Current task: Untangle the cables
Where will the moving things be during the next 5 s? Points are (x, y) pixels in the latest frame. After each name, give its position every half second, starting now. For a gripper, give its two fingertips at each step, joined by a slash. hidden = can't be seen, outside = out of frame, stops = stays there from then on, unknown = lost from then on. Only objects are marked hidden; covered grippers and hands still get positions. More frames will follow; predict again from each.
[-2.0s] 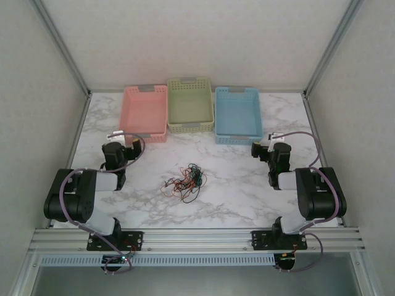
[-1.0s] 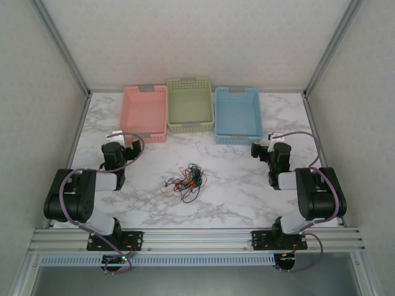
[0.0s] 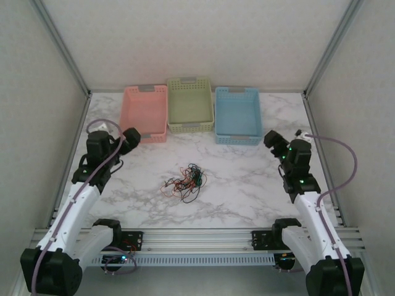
tangled cable bundle: (187, 181) (187, 181) (187, 181) (188, 181) (190, 181) (196, 179) stops
red cable: (184, 183) (184, 183) (184, 183) (185, 181) (188, 179) (193, 178) (195, 179) stops
green cable: (196, 176) (196, 176) (196, 176) (196, 176) (198, 176) (204, 173) stops
black cable: (191, 187) (191, 187) (191, 187) (191, 187) (194, 189) (200, 187) stops
robot's left gripper: (118, 143)/(136, 132) (147, 182)/(162, 172) (156, 185)/(171, 177) (157, 185)/(172, 177) (158, 185)/(173, 178) (167, 170)/(181, 168) (189, 173)/(199, 176) (197, 176)/(203, 178) (194, 173)/(201, 175) (197, 173)/(199, 174) (183, 163)/(183, 163)
robot's right gripper: (271, 133)/(285, 144) (208, 172)/(219, 174) (194, 173)/(201, 173) (195, 176)/(201, 176) (198, 177)/(198, 176) (205, 174)/(205, 174) (209, 175)/(209, 175) (209, 173)/(209, 173) stops

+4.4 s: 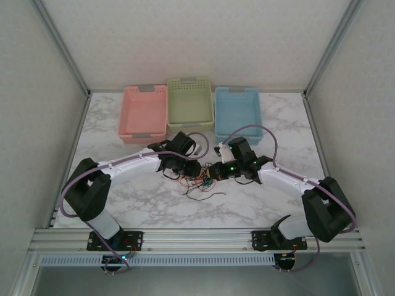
tangled cable bundle: (199, 179) (199, 178) (199, 178) (199, 178) (199, 178) (199, 178) (196, 177) (193, 176) (149, 157) (176, 164) (172, 166)
red cable: (195, 179) (196, 178) (196, 178) (197, 178) (197, 178) (197, 178) (194, 179) (190, 181) (157, 157) (173, 172) (173, 174)
green cable: (207, 175) (207, 173) (206, 172) (206, 171) (206, 171) (207, 171) (199, 166) (189, 160) (139, 149) (174, 154) (167, 157)
black cable: (202, 188) (203, 188) (204, 188) (204, 188) (204, 188) (204, 188) (202, 186) (200, 183) (157, 152) (178, 164) (178, 166)
robot's left gripper: (196, 173)/(200, 174) (189, 166)/(189, 166) (142, 151)/(142, 151) (178, 159)/(192, 160) (192, 164)/(205, 166) (198, 162)/(205, 164) (201, 162)/(201, 162) (173, 150)/(173, 150) (131, 141)/(131, 141) (166, 156)/(166, 156) (156, 155)/(156, 155)
robot's right gripper: (208, 174)/(208, 174) (207, 172)/(208, 172) (211, 172)/(211, 172) (211, 172)/(211, 172) (211, 172)/(211, 172) (211, 172)/(211, 172) (211, 172)/(211, 172) (210, 170)/(210, 170) (210, 171)/(211, 171) (206, 169)/(212, 169) (200, 163)/(207, 164)

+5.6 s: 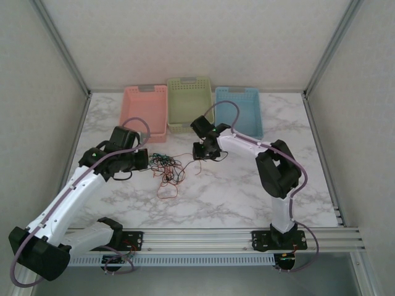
tangled cable bundle: (168, 169) (168, 169) (168, 169) (150, 171) (137, 163) (144, 166) (153, 170) (162, 174) (161, 172) (151, 175) (151, 174)
red cable: (173, 176) (173, 176) (173, 176) (166, 176) (172, 164) (185, 167) (186, 172) (188, 177) (188, 178) (181, 183) (181, 183)
green cable: (158, 160) (158, 160) (158, 160) (144, 162) (127, 156) (134, 158) (147, 160) (161, 163) (156, 161) (144, 164) (144, 164)
black cable: (178, 168) (178, 168) (178, 168) (163, 170) (149, 165) (158, 172) (165, 177) (172, 182) (173, 181) (163, 179) (162, 179)
robot's left gripper: (145, 160)/(146, 160) (145, 160)/(145, 160) (145, 160)/(145, 160) (133, 160)/(134, 160) (107, 154)/(108, 153) (94, 157)/(94, 157) (126, 153)/(126, 153) (154, 157)/(154, 157) (147, 157)/(148, 157) (133, 158)/(133, 158) (131, 158)/(131, 158)
robot's right gripper: (198, 157)/(205, 157) (195, 162)/(202, 160) (197, 162)/(199, 161) (212, 156)/(212, 156) (272, 155)/(272, 155) (292, 166)/(292, 166) (272, 159)/(273, 160) (248, 157)/(256, 160) (207, 158)/(213, 159) (177, 173)/(182, 173) (169, 174)/(174, 172)

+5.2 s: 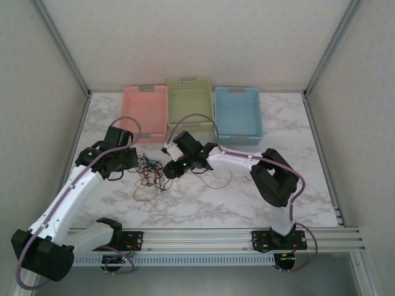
tangled cable bundle: (151, 174) (150, 173) (150, 172) (151, 174) (153, 173) (155, 172) (163, 172) (171, 171) (180, 171) stops
red cable: (181, 183) (181, 182) (180, 181) (182, 184) (184, 184) (185, 183) (191, 184) (197, 185) (204, 186) stops
green cable: (144, 164) (143, 163) (143, 162) (144, 163) (146, 163) (147, 163) (153, 163) (160, 164) (166, 165) stops
black cable: (162, 179) (160, 178) (159, 177) (161, 178) (163, 178) (165, 176) (174, 175) (183, 173) (192, 172) (191, 170) (191, 168)
robot's left gripper: (130, 159)/(130, 158) (128, 158)/(128, 158) (129, 159)/(129, 159) (129, 159)/(129, 159) (131, 160)/(131, 159) (131, 160)/(132, 160) (128, 159)/(129, 159) (130, 159)/(131, 159) (146, 164)/(146, 164) (149, 167)/(149, 167) (148, 167)/(148, 167)
robot's right gripper: (165, 174)/(169, 171) (163, 177)/(166, 173) (161, 178)/(164, 174) (166, 178)/(166, 178) (167, 175)/(167, 175) (169, 173)/(169, 173) (171, 168)/(171, 168) (176, 168)/(176, 168) (197, 169)/(198, 169) (195, 169)/(199, 167) (198, 172)/(202, 170)

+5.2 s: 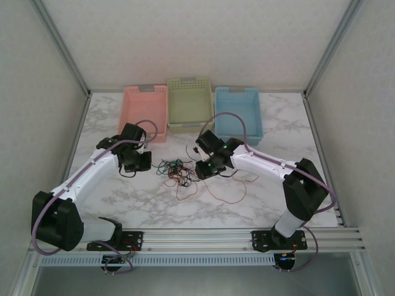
tangled cable bundle: (178, 172) (178, 172) (178, 172) (178, 172) (178, 172) (178, 172) (183, 166) (189, 158) (196, 162) (202, 167) (206, 170)
red cable: (204, 186) (204, 186) (204, 186) (204, 186) (205, 186) (205, 186) (214, 179) (225, 170) (229, 173) (233, 175) (236, 177)
green cable: (167, 166) (167, 166) (167, 166) (167, 166) (167, 166) (167, 166) (165, 161) (164, 154) (161, 137) (158, 120) (150, 106)
black cable: (191, 168) (191, 168) (191, 168) (191, 168) (191, 168) (191, 168) (194, 161) (198, 152) (201, 155) (203, 158) (204, 159)
robot's left gripper: (148, 167)/(148, 167) (148, 166)/(148, 166) (148, 166)/(148, 166) (148, 166)/(148, 166) (148, 166)/(148, 166) (148, 166)/(148, 166) (148, 166)/(148, 166) (131, 155)/(131, 155) (111, 150)/(111, 150) (130, 141)/(130, 141) (131, 94)/(131, 93)
robot's right gripper: (200, 175)/(204, 173) (203, 184)/(209, 182) (202, 188)/(207, 186) (204, 187)/(208, 185) (206, 185)/(211, 184) (208, 186)/(213, 185) (212, 184)/(212, 184) (260, 169)/(260, 169) (277, 174)/(278, 174) (262, 172)/(262, 172) (255, 176)/(255, 176)

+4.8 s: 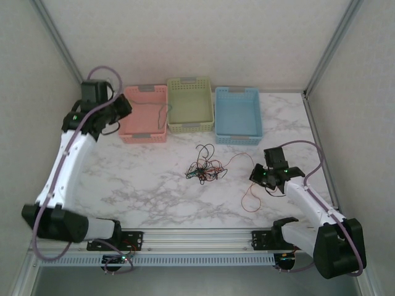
tangled cable bundle: (206, 170) (206, 170) (206, 170) (206, 170) (206, 170) (206, 170) (186, 174) (167, 178) (174, 178) (191, 192) (191, 192)
red cable: (236, 177) (236, 177) (236, 177) (236, 177) (236, 177) (236, 177) (224, 181) (213, 186) (216, 184) (222, 186) (222, 186)
green cable: (156, 110) (147, 106) stops
black cable: (204, 159) (204, 159) (204, 159) (204, 159) (203, 158) (201, 156) (159, 155) (117, 154) (101, 133) (80, 96) (146, 91)
robot's left gripper: (130, 106)/(130, 105) (137, 94)/(138, 94) (135, 110)/(147, 107) (161, 145)/(175, 143) (191, 162)/(204, 163) (197, 155)/(197, 155) (98, 132)/(98, 132) (39, 130)/(39, 130) outside (75, 90)/(75, 90) (129, 89)/(129, 89)
robot's right gripper: (254, 177)/(255, 177) (255, 175)/(255, 175) (255, 175)/(255, 175) (255, 175)/(255, 175) (255, 175)/(255, 175) (257, 175)/(257, 175) (262, 175)/(262, 175) (265, 178)/(265, 178) stops

